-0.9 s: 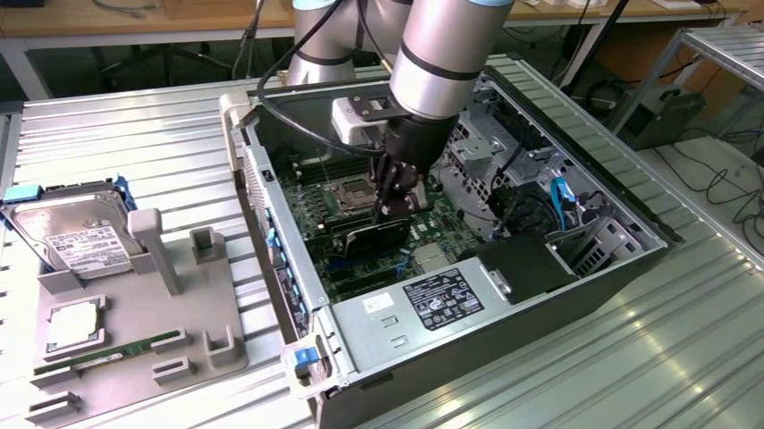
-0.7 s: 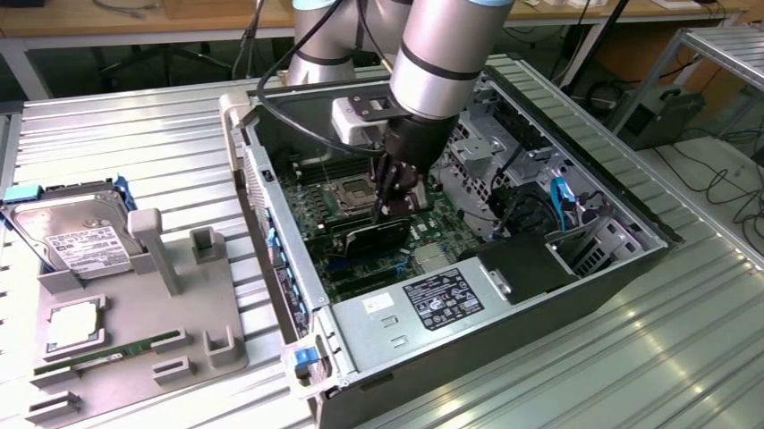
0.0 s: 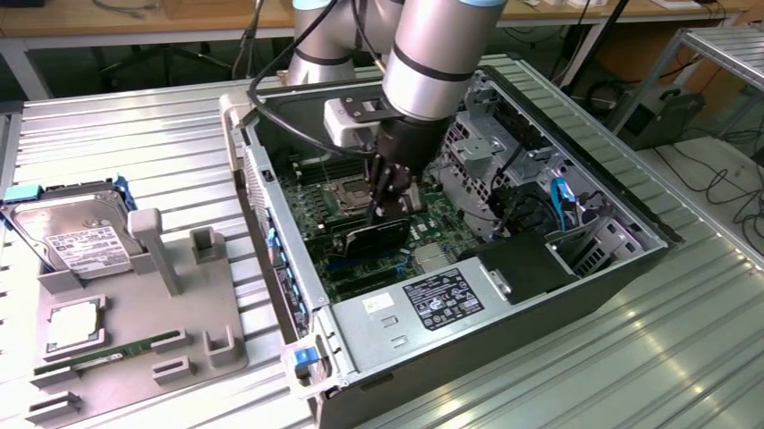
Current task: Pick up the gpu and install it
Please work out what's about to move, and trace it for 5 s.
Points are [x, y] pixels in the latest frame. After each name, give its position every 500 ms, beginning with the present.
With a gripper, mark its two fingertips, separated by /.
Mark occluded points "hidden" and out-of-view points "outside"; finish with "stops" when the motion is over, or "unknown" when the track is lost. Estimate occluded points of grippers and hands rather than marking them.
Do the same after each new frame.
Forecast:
gripper: [375, 219]/[375, 220] [358, 224]/[358, 225] [348, 229]/[348, 229] [343, 234]/[343, 234] [342, 235]/[342, 235] [342, 235]/[342, 235] [343, 236]/[343, 237] [343, 237]/[344, 237] [344, 235]/[345, 236] [347, 229]/[347, 230] [355, 225]/[355, 225]

